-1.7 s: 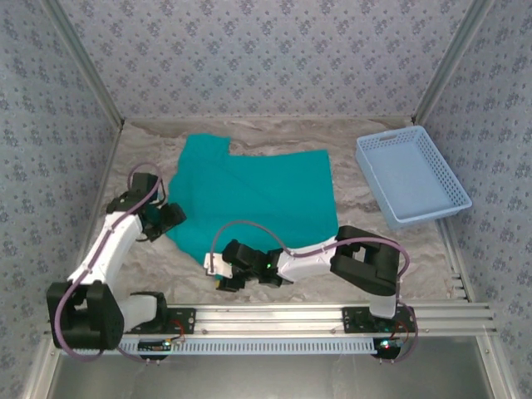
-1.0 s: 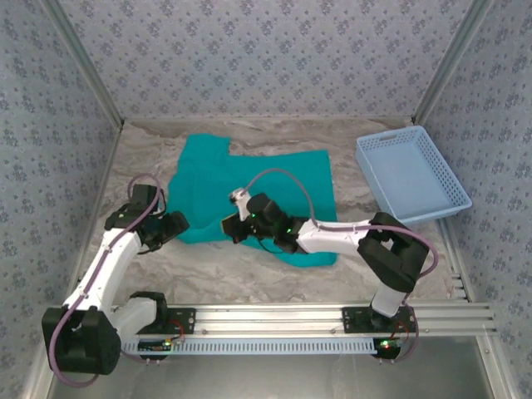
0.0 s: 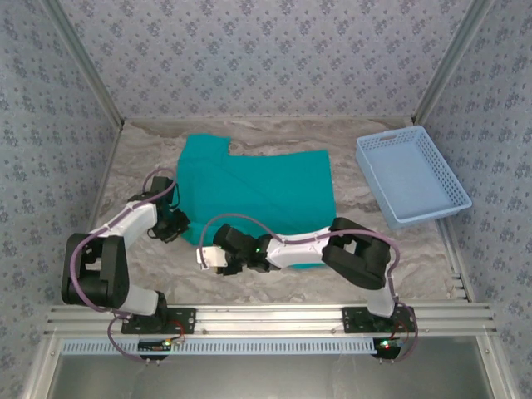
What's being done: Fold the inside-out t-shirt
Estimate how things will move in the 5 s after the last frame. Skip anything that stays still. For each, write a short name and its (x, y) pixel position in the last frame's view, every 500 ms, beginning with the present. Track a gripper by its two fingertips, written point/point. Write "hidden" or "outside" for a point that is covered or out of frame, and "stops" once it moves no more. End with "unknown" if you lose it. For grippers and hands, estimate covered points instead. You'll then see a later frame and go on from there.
teal t-shirt: (252, 202) (252, 202) (250, 204) (247, 211) (245, 213) (246, 212) (246, 212) (246, 212) (247, 214) (251, 219) (252, 214)
robot's left gripper: (180, 234)/(183, 231) (177, 230)/(183, 225) (168, 219)/(178, 210) (160, 228)/(172, 219) (169, 256)/(179, 248) (176, 265)/(189, 256) (179, 295)/(194, 282) (178, 299)/(192, 285) (185, 292)/(185, 291) (168, 276)/(169, 275) (177, 235)/(177, 235)
robot's right gripper: (217, 264)/(216, 250) (226, 248)/(226, 248) (203, 244)/(203, 244) (206, 283)/(207, 268) (216, 274)/(218, 258) (265, 248)/(276, 236) (327, 257)/(339, 265) (327, 256)/(338, 266) (337, 265)/(338, 265) (349, 266)/(349, 267) (342, 229)/(342, 230)

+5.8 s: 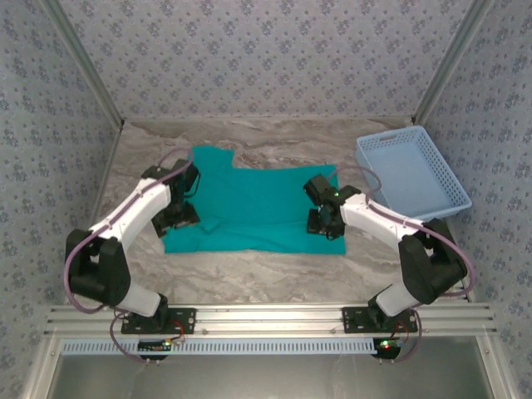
robot's left gripper: (167, 233)/(188, 225) (164, 258)/(174, 253) (162, 258)/(175, 249) (160, 260)/(172, 250) (158, 261)/(169, 251) (157, 261)/(169, 251) (157, 262)/(169, 252) (157, 262)/(169, 252) (159, 232)/(174, 223) (183, 236)/(198, 232) (180, 239)/(194, 233)
robot's right gripper: (314, 229)/(327, 232) (333, 248)/(339, 250) (282, 221)/(293, 217) (199, 235)/(206, 221) (200, 223)/(202, 220) (226, 189)/(235, 182) (196, 230)/(204, 215) (226, 187)/(240, 178) (267, 199)/(283, 195) (325, 242)/(333, 243) (332, 220)/(341, 221)

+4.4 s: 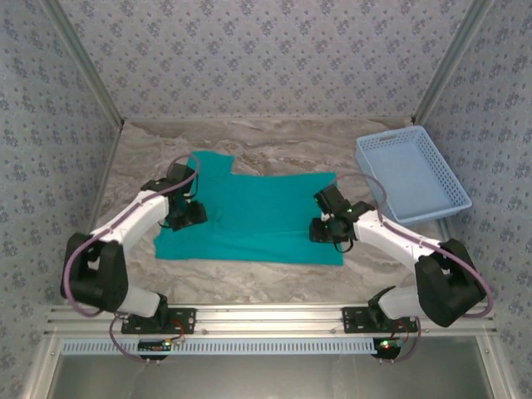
teal t-shirt: (249, 214) (247, 214) (247, 215) (246, 215) (246, 215) (257, 221) stops
robot's left gripper: (186, 225)/(200, 220) (178, 240)/(193, 234) (178, 240)/(191, 233) (177, 242)/(190, 233) (158, 213)/(181, 198) (164, 182)/(185, 167) (193, 166)/(213, 162) (199, 161)/(218, 157) (215, 159)/(218, 159) (216, 149)/(216, 149) (216, 161)/(216, 161)
robot's right gripper: (314, 235)/(323, 236) (342, 228)/(350, 230) (332, 226)/(336, 226) (351, 221)/(358, 222) (298, 243)/(307, 243) (328, 243)/(343, 246) (333, 173)/(347, 175) (336, 179)/(349, 181) (339, 182)/(342, 183) (335, 174)/(336, 174) (337, 179)/(337, 179)

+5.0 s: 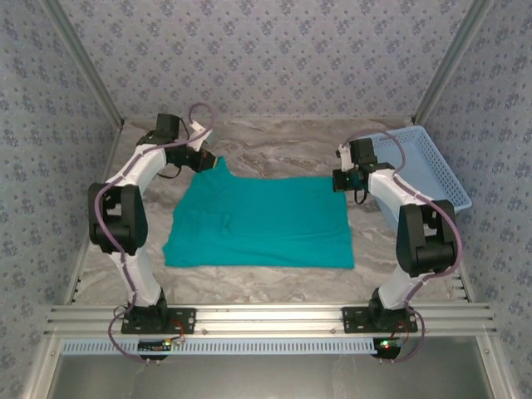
teal t-shirt: (258, 220) (258, 224) (258, 236) (258, 236) (258, 235) (257, 234) (254, 234) (251, 234) stops
robot's left gripper: (215, 162)/(216, 162) (208, 173)/(209, 174) (189, 218)/(206, 223) (177, 223)/(193, 215) (179, 212)/(190, 204) (177, 203)/(178, 203) (164, 211)/(171, 203) (180, 254)/(189, 246) (186, 254)/(186, 254) (172, 249)/(172, 249) (167, 237)/(175, 228)
robot's right gripper: (337, 181)/(338, 181) (343, 193)/(343, 193) (344, 224)/(356, 227) (270, 219)/(281, 212) (204, 239)/(212, 224) (222, 236)/(223, 236) (229, 260)/(233, 248) (220, 250)/(225, 237) (223, 245)/(223, 245) (225, 247)/(227, 243) (239, 237)/(246, 228)

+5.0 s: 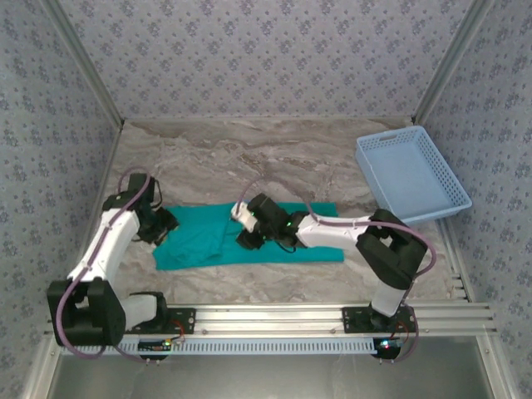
robot's left gripper: (166, 238)/(174, 229) (174, 221)/(179, 217) (163, 224)/(171, 216) (185, 223)/(195, 215) (182, 243)/(192, 234) (181, 258)/(186, 253) (176, 246)/(177, 246) (179, 249)/(185, 241) (183, 243)/(189, 236) (184, 243)/(189, 236) (184, 238)/(190, 231)
robot's right gripper: (239, 238)/(245, 229) (299, 206)/(306, 207) (327, 205)/(338, 207) (325, 215)/(333, 215) (320, 216)/(320, 216) (327, 238)/(332, 230) (299, 226)/(300, 214) (275, 225)/(272, 215) (268, 223)/(267, 221) (265, 218)/(265, 217) (259, 232)/(258, 223)

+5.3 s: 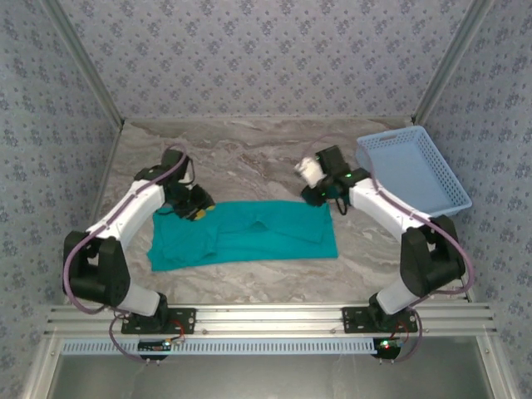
robot's left gripper: (204, 214)/(212, 208) (207, 224)/(214, 220) (195, 232)/(203, 226) (190, 237)/(197, 232) (189, 238)/(197, 232) (190, 238)/(197, 233) (190, 238)/(197, 233) (190, 238)/(197, 232) (191, 236)/(198, 230) (194, 225)/(202, 219) (194, 215)/(202, 210)
robot's right gripper: (305, 196)/(312, 190) (324, 215)/(334, 218) (316, 225)/(327, 230) (313, 231)/(321, 236) (314, 236)/(323, 241) (313, 236)/(314, 236) (329, 205)/(329, 206) (330, 221)/(330, 221) (326, 215)/(335, 218) (279, 218)/(287, 218) (306, 203)/(313, 205)

